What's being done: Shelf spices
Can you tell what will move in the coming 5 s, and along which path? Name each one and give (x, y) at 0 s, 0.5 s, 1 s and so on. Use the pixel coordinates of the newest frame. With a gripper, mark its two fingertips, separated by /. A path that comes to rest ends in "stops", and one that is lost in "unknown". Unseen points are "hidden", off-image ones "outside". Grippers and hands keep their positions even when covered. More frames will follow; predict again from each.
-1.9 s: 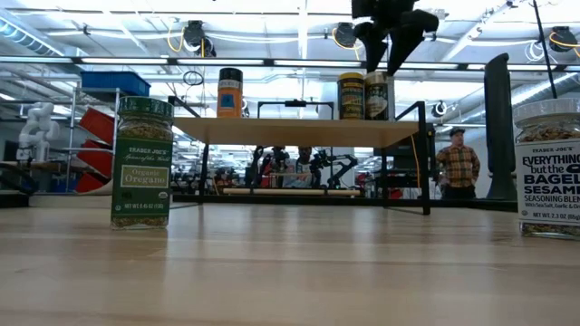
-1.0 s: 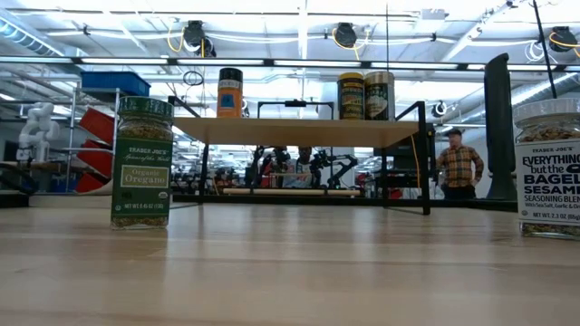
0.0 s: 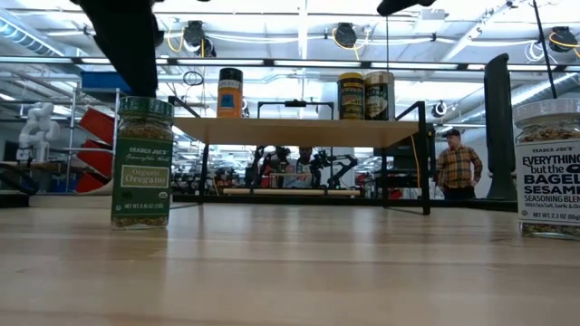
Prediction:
green oregano jar: (142, 163) (143, 163) (144, 163) (144, 163) (144, 163) (141, 162) (158, 93) (208, 28) (261, 7) (243, 29) (227, 25)
robot's left gripper: (150, 108)/(149, 92) (147, 113)/(147, 100) (147, 89)/(149, 68) (151, 103)/(179, 93) (133, 126)/(152, 122) (144, 139)/(152, 139) (134, 99)/(128, 93) outside outside (248, 10)/(246, 10) (219, 10)/(223, 8)

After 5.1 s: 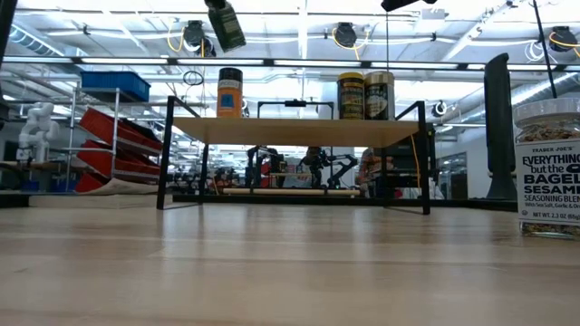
green oregano jar: (224, 23) (204, 21) (184, 19) (164, 17) (179, 54) (191, 76) (198, 82) (202, 89) (205, 94) stops
robot's left gripper: (219, 9)/(223, 7) outside outside (165, 11)/outside (187, 45)/(180, 38) (195, 66)/(189, 61) (203, 76)/(195, 72) (207, 83)/(199, 80) (210, 82)/(199, 80) (213, 80)/(201, 81) (215, 74)/(205, 74)
robot's right gripper: outside/(387, 8) outside/(392, 2) outside/(392, 3) outside/(384, 0) outside/(375, 9) stops

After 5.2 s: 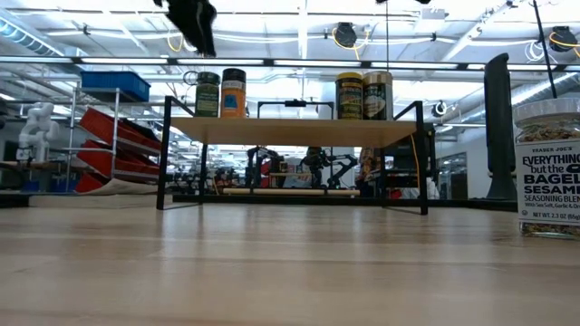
white-label bagel seasoning jar: (555, 168) (555, 168) (555, 168) (555, 168) (555, 168) (532, 147) (421, 60) (371, 28) (348, 15) stops
robot's left gripper: (213, 55)/(205, 54) (216, 0)/outside outside outside outside outside outside outside (333, 22)/outside (350, 32)/outside (355, 21)/outside
robot's right gripper: outside/(378, 6) (528, 10)/(507, 46) (558, 82)/(544, 111) (561, 129)/(550, 152) (542, 137)/(535, 153) (545, 130)/(536, 144) (413, 18)/(409, 46) outside/(359, 15) outside/(355, 11) outside/(352, 8) outside/(351, 8)

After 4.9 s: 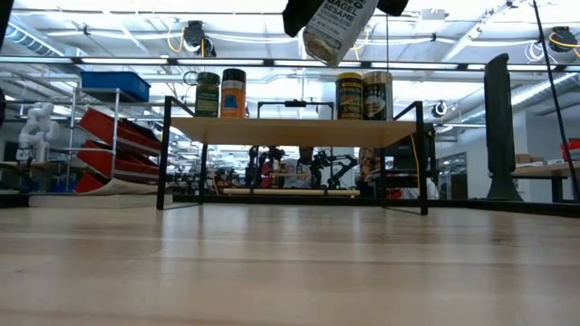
white-label bagel seasoning jar: (344, 14) (343, 12) (315, 2) hidden (282, 0) (282, 0) (281, 0) (281, 0) (281, 0) (275, 1) (262, 43)
robot's left gripper: (355, 22)/outside (356, 15)/outside outside outside outside outside outside outside outside outside outside
robot's right gripper: outside/(351, 7) outside/(349, 7) outside outside outside outside outside outside outside outside (263, 17)/(265, 28)

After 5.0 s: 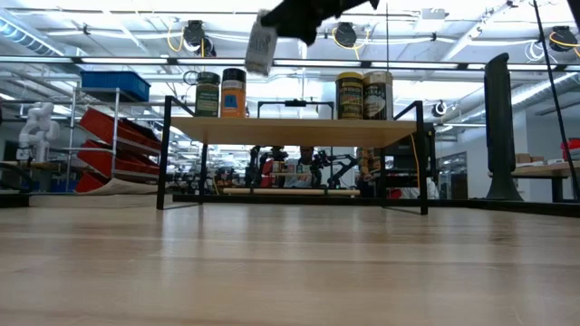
white-label bagel seasoning jar: (262, 43) (265, 74) (288, 85) (308, 94) (311, 95) stops
robot's right gripper: (263, 17)/(265, 28) (264, 54)/(266, 63) (284, 60)/(285, 69) (304, 77)/(304, 86) (307, 83)/(307, 92) (311, 87)/(311, 95) (324, 45)/(323, 56) outside outside outside outside

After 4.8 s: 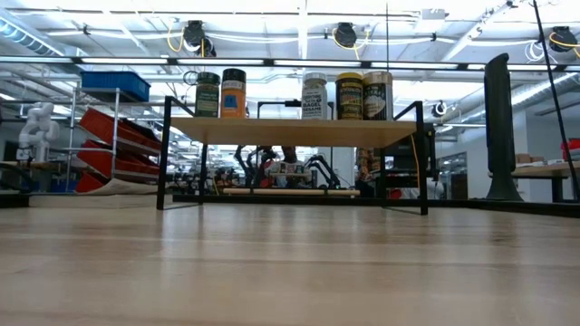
robot's left gripper: outside outside (190, 10)/(190, 9) (175, 41)/(175, 41) (161, 64)/(161, 64) (157, 70)/(156, 70) (158, 70)/(157, 70) (158, 68)/(158, 68) (158, 68)/(158, 68) (160, 63)/(160, 63) (159, 69)/(159, 69)
robot's right gripper: outside (464, 2)/(464, 2) (461, 29)/(461, 29) (466, 38)/(466, 38) (469, 59)/(469, 59) (480, 60)/(480, 60) (486, 88)/(486, 88) (487, 88)/(487, 88) (480, 77)/(480, 77) (462, 84)/(462, 84) (458, 85)/(458, 85)

